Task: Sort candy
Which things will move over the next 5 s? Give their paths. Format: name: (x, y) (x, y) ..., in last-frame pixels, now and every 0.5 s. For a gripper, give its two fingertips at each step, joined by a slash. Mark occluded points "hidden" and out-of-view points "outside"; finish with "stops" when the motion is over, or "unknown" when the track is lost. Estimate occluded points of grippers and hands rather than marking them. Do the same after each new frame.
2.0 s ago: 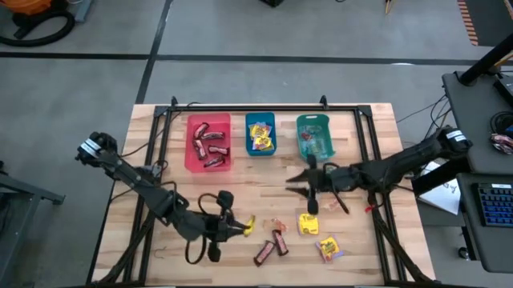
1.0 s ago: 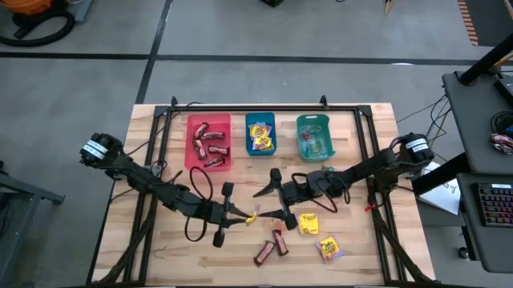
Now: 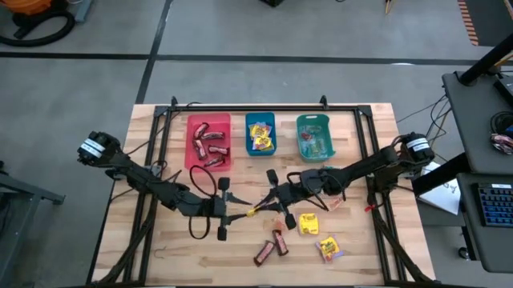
yellow candy packet: (252, 212) (265, 147) (260, 126) (254, 126) (257, 129) stops
robot's left gripper: (252, 206)/(252, 214) (235, 192)/(237, 203) (231, 188)/(233, 198) (231, 188)/(234, 198) (231, 189)/(234, 198) (241, 203)/(243, 213) (247, 231)/(247, 242) (258, 249)/(259, 261) (261, 247)/(263, 262) (261, 247)/(263, 259) (261, 252)/(262, 253)
robot's right gripper: (255, 208)/(255, 208) (264, 147)/(264, 147) (262, 120)/(262, 120) (254, 120)/(254, 119) (255, 123)/(260, 118) (276, 158)/(278, 150) (303, 205)/(304, 198) (323, 226)/(325, 218) stops

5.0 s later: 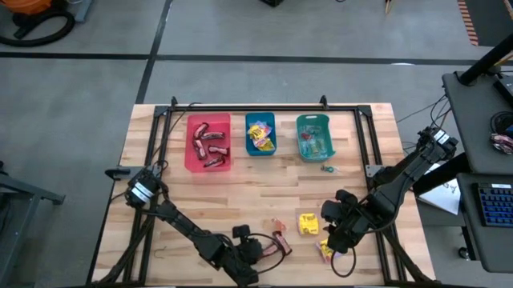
brown chocolate bar: (268, 251) (255, 236) (230, 186) (205, 148) (204, 146) (204, 148) hidden hidden hidden hidden hidden
robot's left gripper: (261, 252)/(262, 253) (250, 239)/(250, 239) (226, 191)/(226, 191) (201, 149)/(201, 149) (201, 148)/(201, 148) (201, 147)/(202, 148) (205, 144)/(210, 148) (220, 146)/(224, 152) (221, 149)/(224, 154) stops
robot's right gripper: (325, 229)/(327, 221) (323, 226)/(325, 218) (313, 208)/(315, 201) (306, 187)/(309, 180) (305, 181)/(309, 175) (307, 191)/(310, 185) (307, 207)/(312, 200) (317, 230)/(318, 220) (312, 235)/(313, 225) (312, 230)/(312, 227) (311, 229)/(311, 229)

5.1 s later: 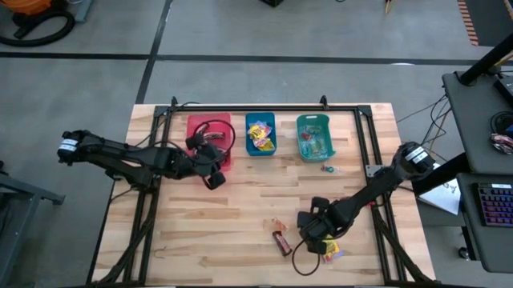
yellow candy packet: hidden (281, 194) (261, 146) (261, 139) (260, 132) (260, 127) stops
robot's left gripper: (223, 152)/(226, 157) (223, 161)/(226, 167) (214, 169)/(217, 175) (212, 169)/(215, 174) (212, 168)/(215, 174) (213, 169)/(216, 175) (220, 171)/(222, 177) (223, 176)/(226, 182) stops
robot's right gripper: (310, 228)/(310, 228) (287, 200)/(287, 200) (270, 156)/(270, 156) (266, 133)/(267, 133) (265, 127)/(265, 126) (265, 126)/(266, 123) (278, 137)/(280, 134) (299, 181)/(300, 178) (326, 202)/(327, 197) (341, 206)/(339, 200) (338, 208)/(336, 202)

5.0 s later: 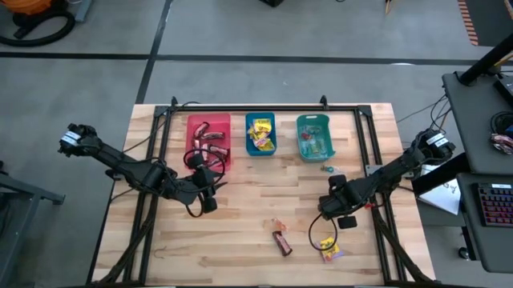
robot's left gripper: (225, 175)/(227, 182) (225, 175)/(227, 182) (225, 175)/(227, 182) (225, 175)/(227, 182) (225, 175)/(227, 182) (225, 175)/(227, 182) (225, 175)/(227, 182) (226, 175)/(227, 182) (229, 184)/(230, 191) (247, 208)/(246, 215) (263, 228)/(259, 237)
robot's right gripper: (338, 208)/(336, 202) (338, 205)/(337, 198) (334, 204)/(334, 203) (306, 194)/(306, 194) (296, 140)/(296, 139) (318, 123)/(319, 123) (321, 125)/(322, 124) (319, 126)/(323, 121) (310, 160)/(313, 155) (327, 217)/(328, 212) (334, 247)/(336, 240)

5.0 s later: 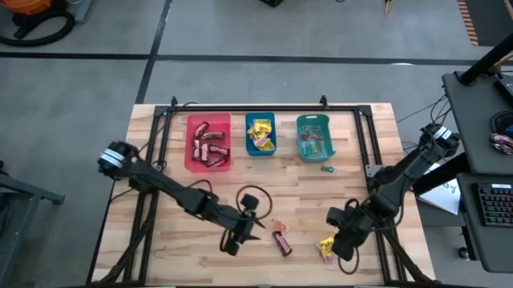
brown chocolate bar: (282, 243) (282, 243) (282, 243) (282, 243) (283, 242) (280, 232) (256, 181) (222, 136) (218, 131) stops
robot's left gripper: (263, 228)/(259, 237) (279, 236)/(271, 249) (285, 235)/(278, 246) (284, 233)/(277, 244) (282, 236)/(279, 241) (280, 233)/(280, 234) (252, 175)/(252, 176) (210, 128)/(210, 129) (213, 127)/(214, 127) (215, 126)/(218, 131) (211, 125)/(215, 131)
robot's right gripper: (334, 247)/(336, 240) (335, 248)/(337, 242) (334, 247)/(336, 241) (333, 246)/(335, 240) (333, 246)/(335, 240) (332, 245)/(334, 238) (327, 240)/(329, 233) (324, 237)/(326, 230) (323, 235)/(324, 228) (320, 231)/(322, 225) (327, 242)/(330, 238)

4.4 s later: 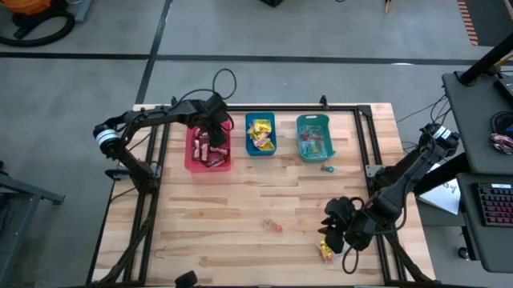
yellow and purple candy packet: (329, 249) (329, 249) (329, 249) (329, 249) (329, 249) (317, 233) (297, 208) (280, 166) (267, 134) (268, 140) (267, 140)
robot's left gripper: (216, 127)/(217, 131) (211, 126)/(214, 132) (228, 138)/(231, 146) (228, 164)/(231, 174) (232, 167)/(234, 176) (233, 168)/(236, 177) (238, 174)/(241, 183) (233, 184)/(235, 194) stops
robot's right gripper: (320, 231)/(322, 224) (324, 239)/(327, 234) (335, 251)/(338, 246) (333, 247)/(332, 239) (331, 248)/(330, 237) (330, 244)/(330, 244) (305, 219)/(305, 219) (285, 164)/(285, 164) (274, 132)/(274, 132) (270, 132)/(270, 132) (275, 130)/(275, 130)

